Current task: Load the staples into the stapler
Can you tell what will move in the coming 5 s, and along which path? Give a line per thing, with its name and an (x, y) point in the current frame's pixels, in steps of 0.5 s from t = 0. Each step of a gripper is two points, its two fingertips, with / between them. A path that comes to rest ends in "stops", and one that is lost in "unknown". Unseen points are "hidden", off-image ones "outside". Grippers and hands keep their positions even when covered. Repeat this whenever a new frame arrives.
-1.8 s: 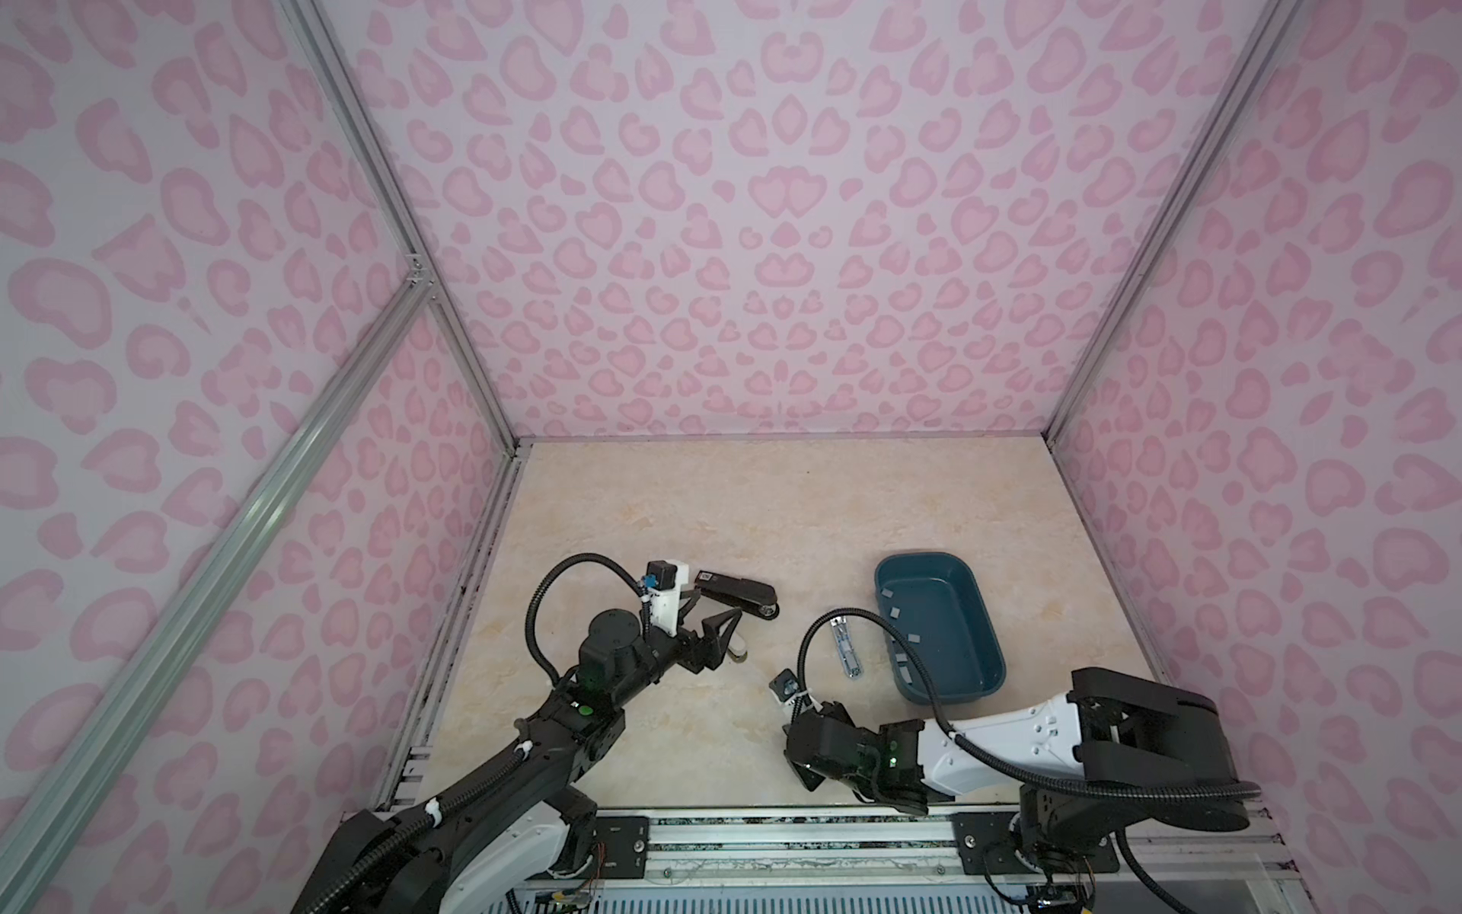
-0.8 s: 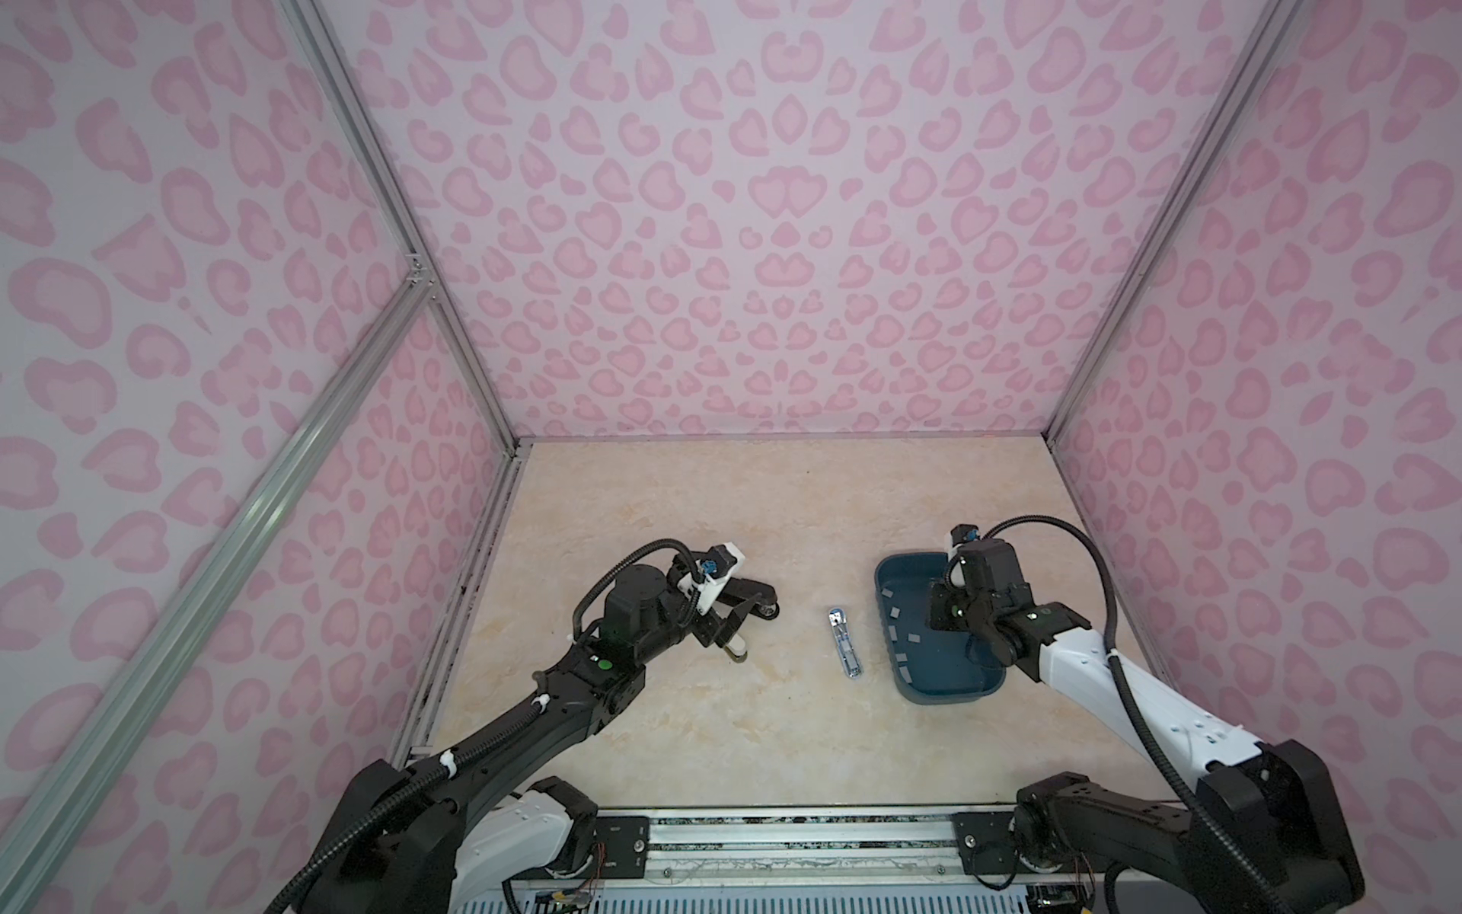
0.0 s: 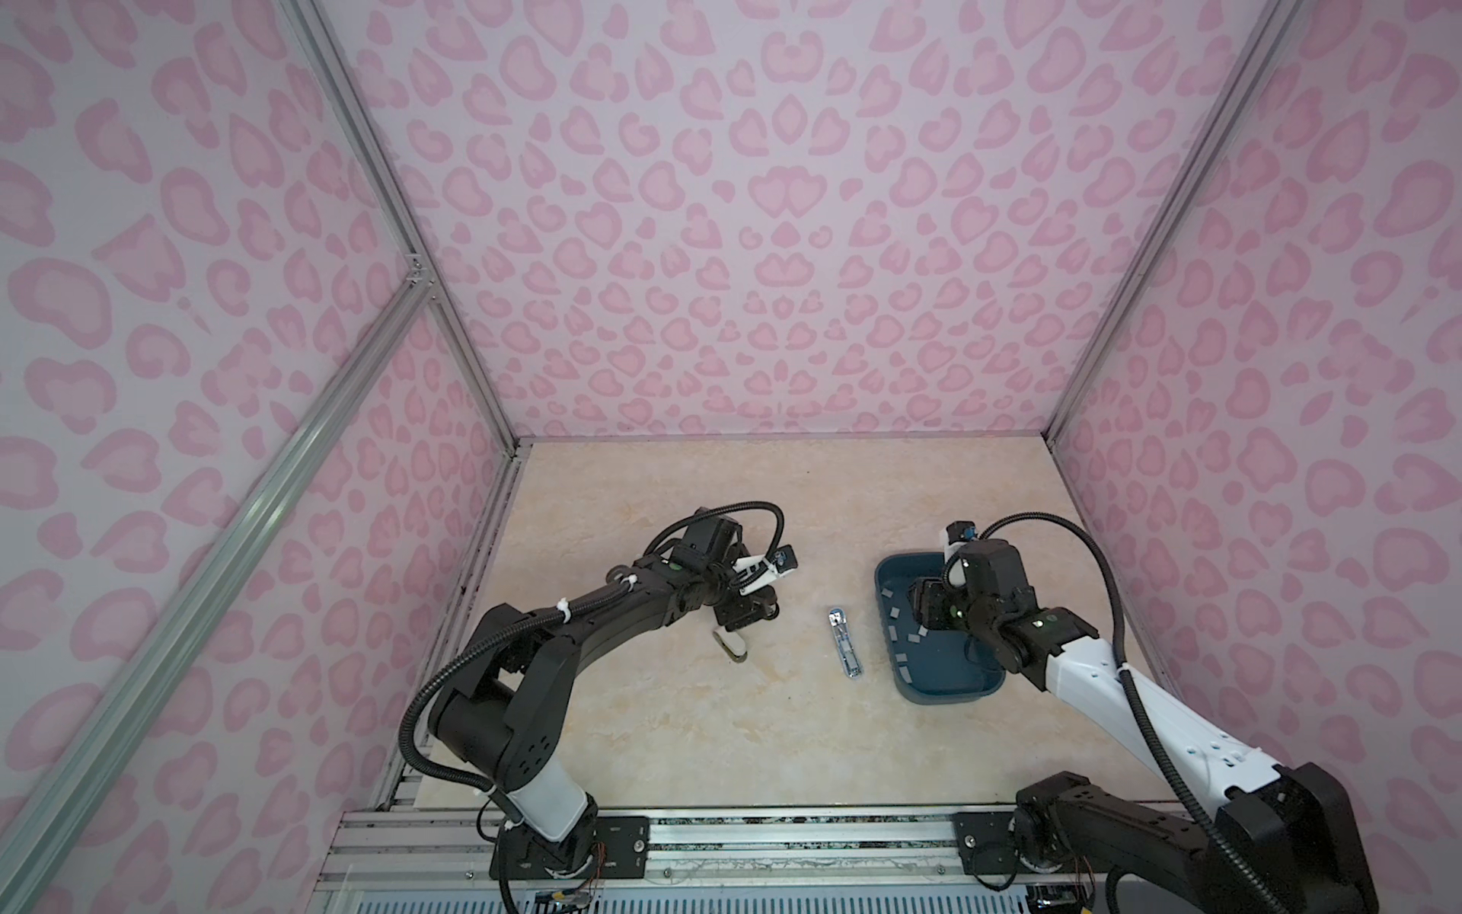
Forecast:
robot's left gripper: (755, 569)/(769, 611) (759, 576)/(766, 613) (767, 581)/(771, 608) (775, 582)/(777, 597) (780, 587)/(781, 603) (777, 577)/(778, 594) (777, 559)/(778, 576) (771, 563)/(772, 580) (775, 576)/(773, 593) (776, 580)/(773, 598) (748, 562)/(746, 580)
robot's right gripper: (907, 591)/(940, 592) (876, 593)/(910, 587) (871, 590)/(904, 584) (845, 595)/(872, 590) (794, 584)/(811, 583) (777, 589)/(787, 589) (789, 618)/(800, 618) (795, 601)/(809, 592) (770, 598)/(785, 581) (763, 603)/(768, 594) (774, 618)/(778, 612)

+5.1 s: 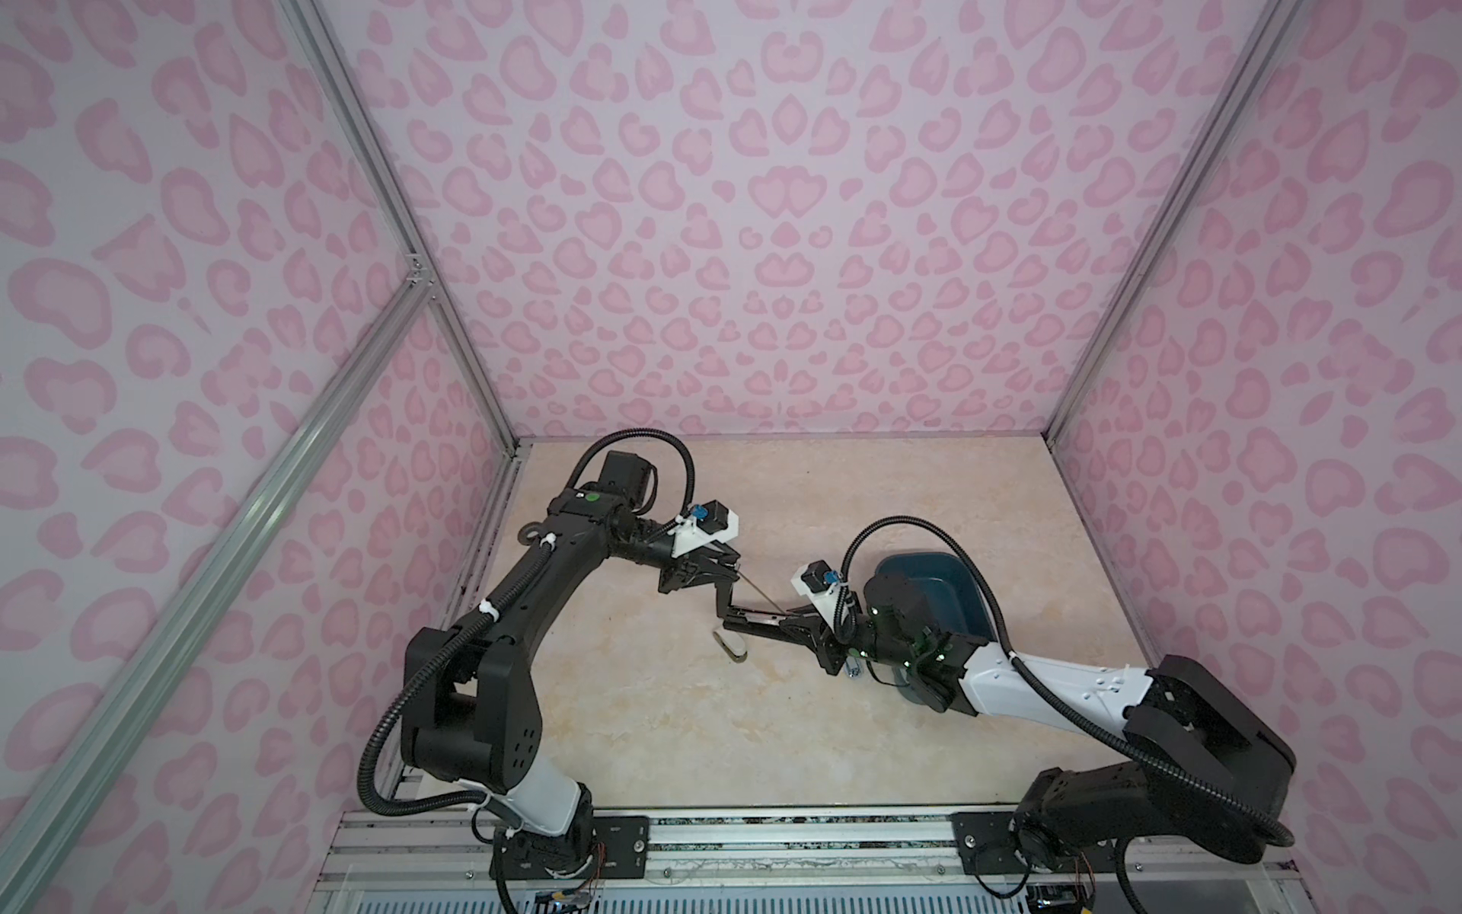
black stapler: (745, 610) (747, 619) (763, 642) (770, 623) stops
robot's left gripper: (736, 557)/(736, 574) (698, 560)/(702, 577) (694, 514)/(698, 525) (665, 423)/(689, 443) (632, 420)/(671, 431) (648, 482)/(679, 488) (661, 495)/(691, 503) (662, 494)/(690, 503) (661, 498)/(689, 508) (657, 498)/(685, 508) (649, 527)/(678, 536)
robot's right gripper: (781, 625)/(785, 619) (796, 650)/(801, 644) (803, 676)/(808, 671) (784, 668)/(804, 657) (858, 571)/(887, 571) (899, 590)/(920, 595) (887, 603)/(904, 607) (887, 613)/(899, 615) (891, 615)/(898, 616) (893, 607)/(898, 608) (844, 598)/(848, 598)

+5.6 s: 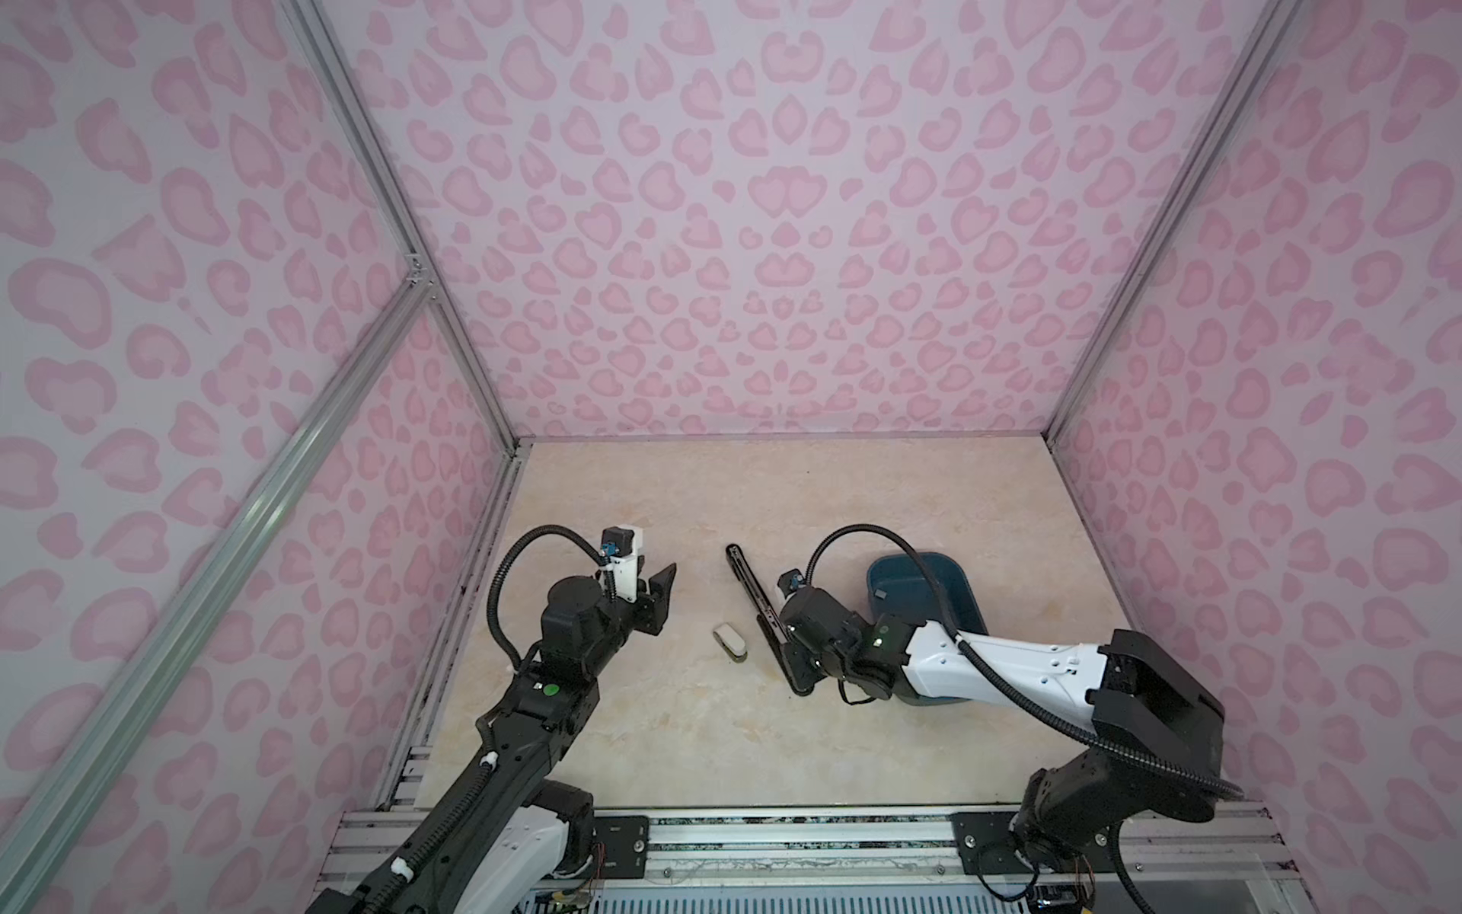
robot's left gripper: (645, 559)/(674, 567) (644, 559)/(673, 567) (641, 558)/(670, 565) (640, 557)/(669, 564) (640, 557)/(670, 565) (639, 561)/(681, 562) (674, 576)/(713, 565) (702, 583)/(736, 567) (729, 579)/(758, 559) (743, 553)/(768, 534) (741, 524)/(761, 515)

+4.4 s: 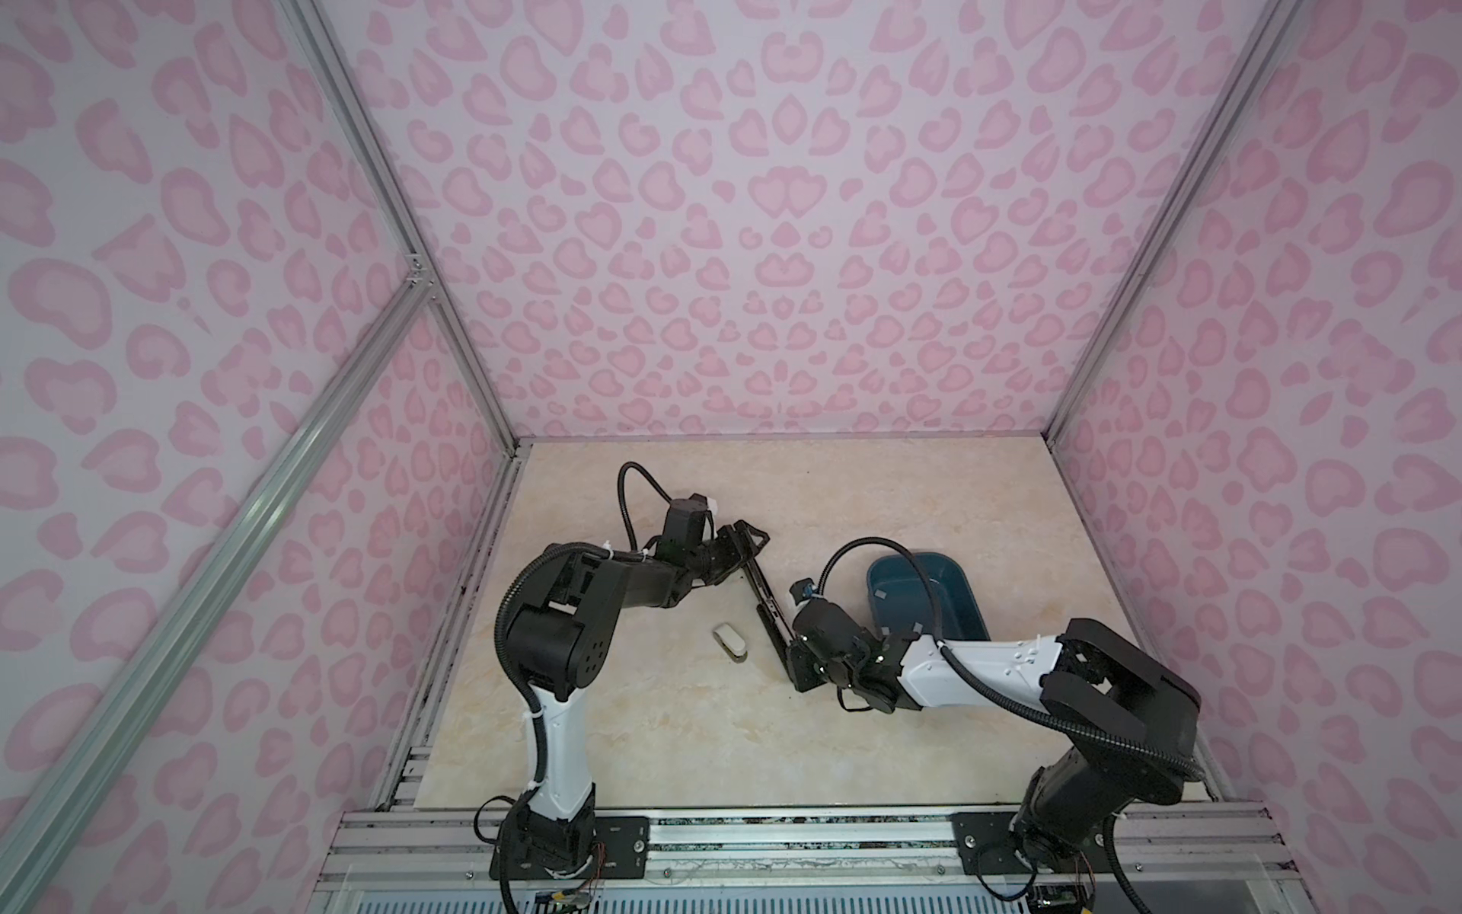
black stapler: (770, 615) (768, 610) (773, 632) (789, 659) (803, 680) (811, 685) (816, 688) (818, 690) (820, 692) (820, 692) (829, 701)
robot's left gripper: (743, 558)/(768, 539) (737, 529)/(757, 517) (759, 547)/(778, 549) (779, 580)/(799, 592) (793, 597)/(815, 614) (801, 603)/(820, 620) (805, 603)/(824, 621) (810, 613)/(835, 641) (798, 602)/(839, 642) (798, 605)/(840, 647) (809, 614)/(850, 657)
robot's right gripper: (788, 653)/(794, 651) (789, 661)/(795, 658) (790, 661)/(795, 658) (796, 669)/(801, 666) (797, 670)/(803, 667) (803, 678)/(815, 670) (810, 678)/(817, 674) (812, 682)/(818, 678) (815, 682)/(821, 678) (813, 684)/(823, 678) (820, 696)/(842, 681)

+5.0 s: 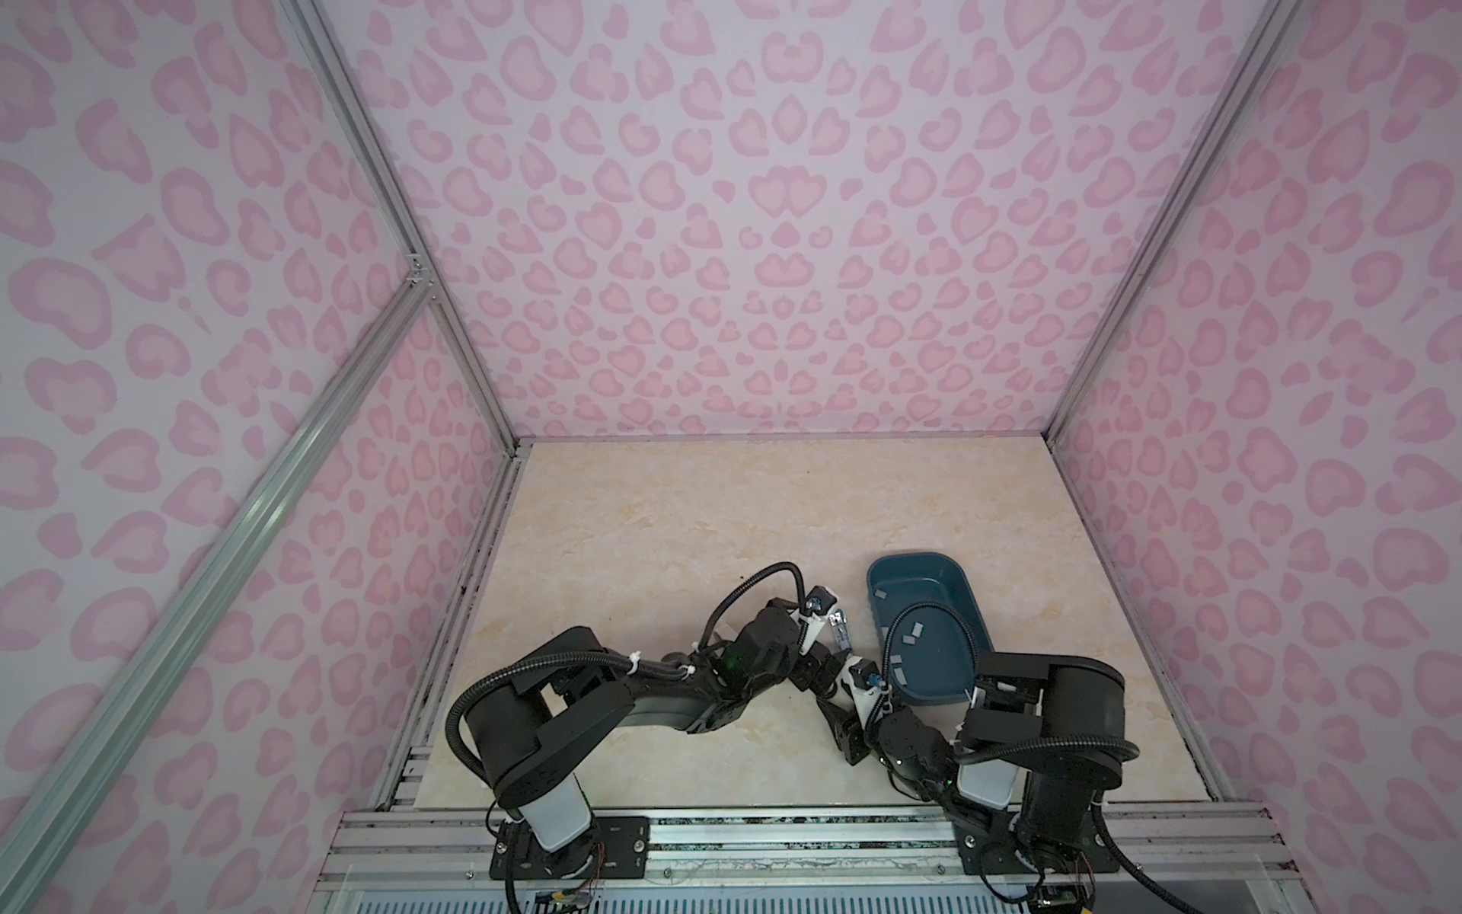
black stapler: (829, 701) (822, 693) (805, 668) (799, 660) stops
robot's left gripper: (809, 614)/(850, 657) (822, 617)/(862, 664) (769, 605)/(812, 636) (753, 611)/(796, 634) (749, 598)/(793, 620) (771, 569)/(814, 584) (794, 583)/(834, 596) (811, 600)/(844, 611) (831, 611)/(851, 619) (837, 625)/(855, 637) (798, 577)/(822, 588)
robot's right gripper: (820, 696)/(842, 681) (827, 704)/(855, 683) (829, 641)/(850, 629) (804, 661)/(814, 655) (802, 645)/(824, 634) (833, 657)/(859, 648) (847, 672)/(866, 666) (847, 669)/(860, 665) (843, 662)/(854, 659) (841, 661)/(852, 658) (831, 641)/(866, 636)

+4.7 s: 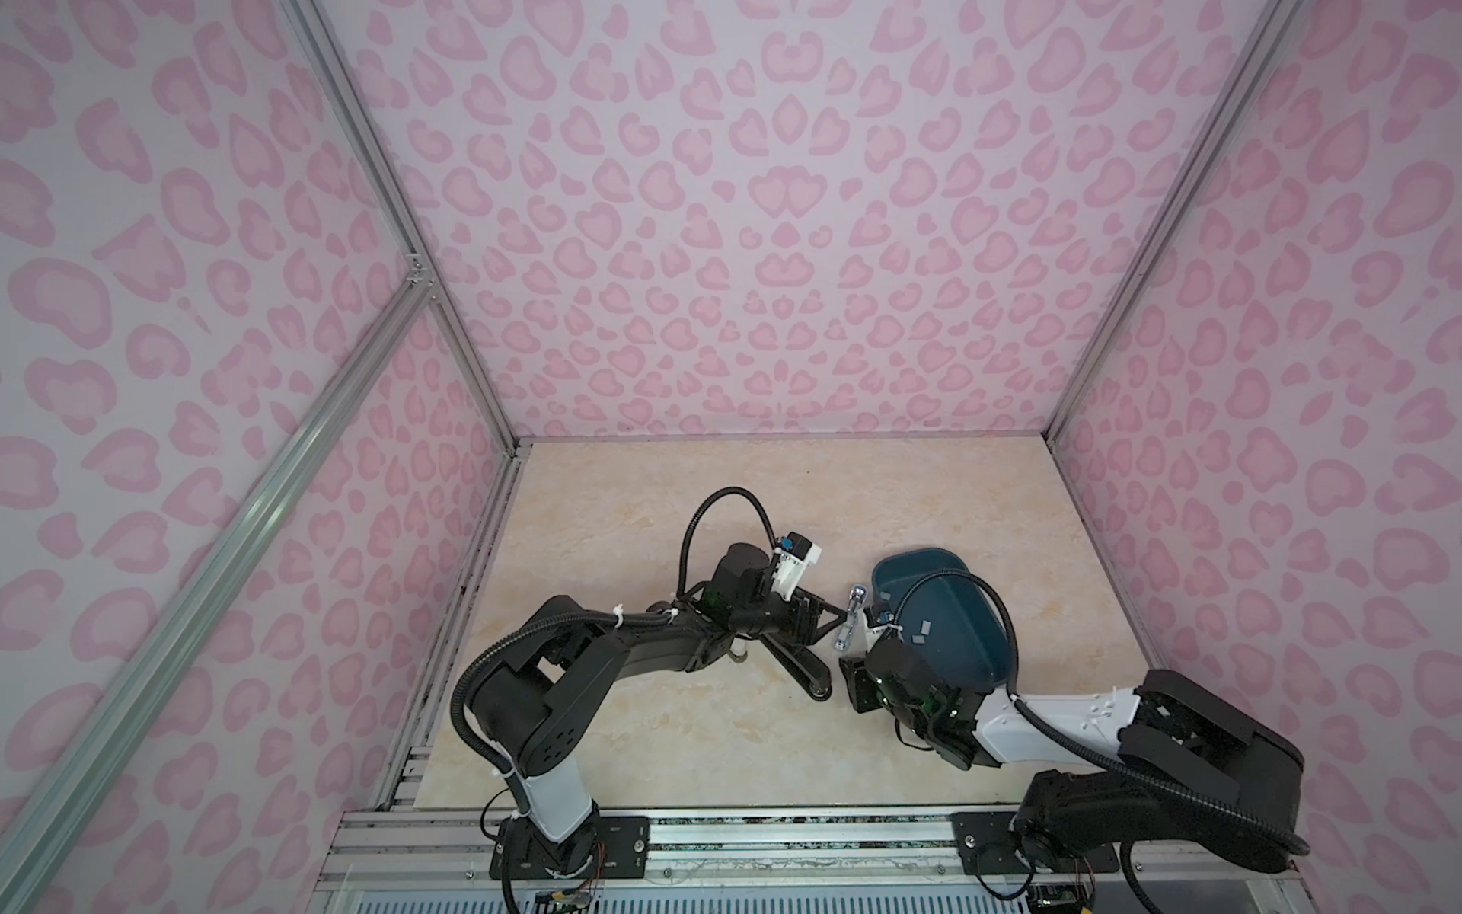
small blue stapler: (854, 626) hidden hidden (820, 608) stops
robot's left gripper: (825, 605)/(846, 618) (781, 576)/(806, 587) (774, 568)/(798, 576) (789, 559)/(811, 564) (798, 570)/(819, 570) (815, 596)/(831, 599) (807, 598)/(824, 602) (796, 574)/(815, 580) (784, 581)/(804, 588) (790, 595)/(810, 604) (792, 593)/(812, 602)
robot's right gripper: (841, 661)/(865, 656) (821, 632)/(855, 631) (834, 634)/(848, 634) (825, 636)/(838, 631) (813, 632)/(823, 627) (812, 628)/(822, 623) (817, 638)/(839, 628) (827, 617)/(843, 609) (811, 616)/(823, 610) stops

